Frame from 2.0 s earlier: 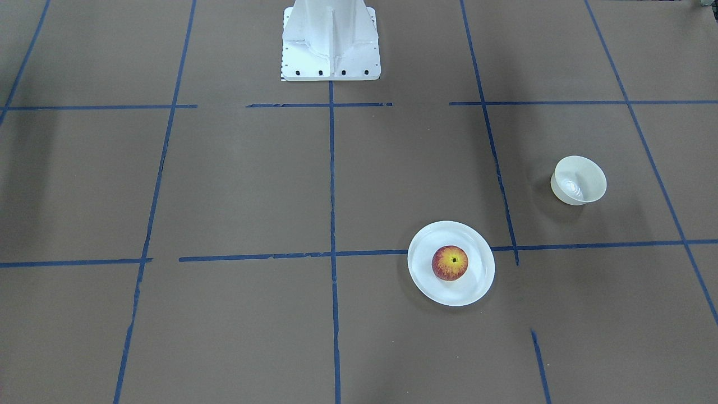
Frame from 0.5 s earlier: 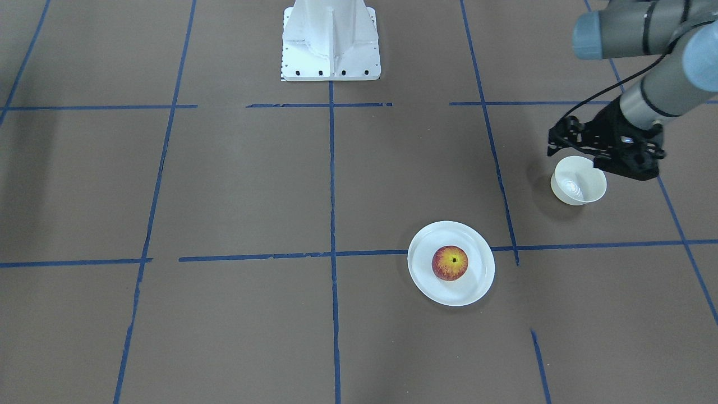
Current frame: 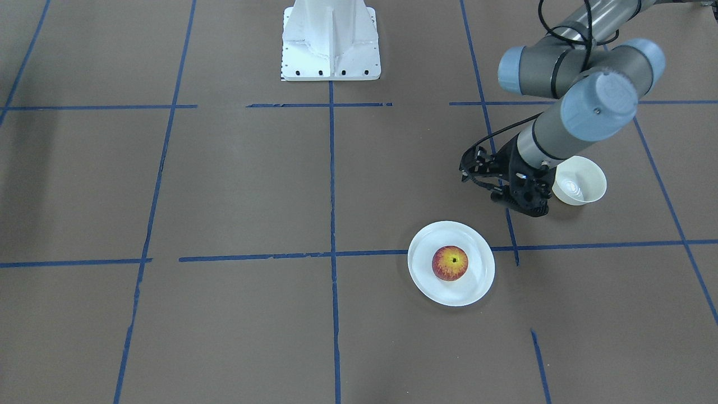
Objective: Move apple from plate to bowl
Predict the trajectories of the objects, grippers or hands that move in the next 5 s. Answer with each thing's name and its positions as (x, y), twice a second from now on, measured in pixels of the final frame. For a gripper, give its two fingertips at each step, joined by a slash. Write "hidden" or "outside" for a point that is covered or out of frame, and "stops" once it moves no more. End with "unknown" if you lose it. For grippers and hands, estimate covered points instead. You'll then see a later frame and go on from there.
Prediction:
red-yellow apple: (450, 263) (450, 263) (450, 263) (450, 263) (451, 263) (457, 263) (463, 263) (494, 259) (554, 226) (599, 176) (599, 176)
robot's left gripper: (500, 197)/(461, 183) (472, 241)/(430, 233) (475, 272)/(432, 266) (475, 275)/(433, 269) (473, 273)/(432, 267) (472, 275)/(432, 268) (468, 275)/(438, 270) (533, 269)/(501, 262) (593, 215)/(563, 206) (612, 188)/(582, 180) (611, 189)/(582, 181)

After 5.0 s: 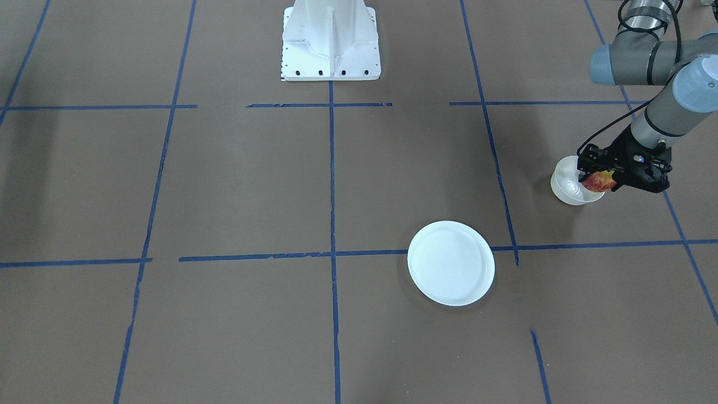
red-yellow apple: (599, 176) (594, 174) (589, 172) (584, 169) (581, 171) (577, 172) stops
robot's left gripper: (611, 189)/(582, 181) (612, 191)/(583, 183) (599, 183)/(572, 175) (593, 182)/(567, 173) (591, 183)/(564, 175) (592, 185)/(560, 174) (592, 180)/(556, 167) (639, 172)/(599, 156) outside/(711, 146) outside outside

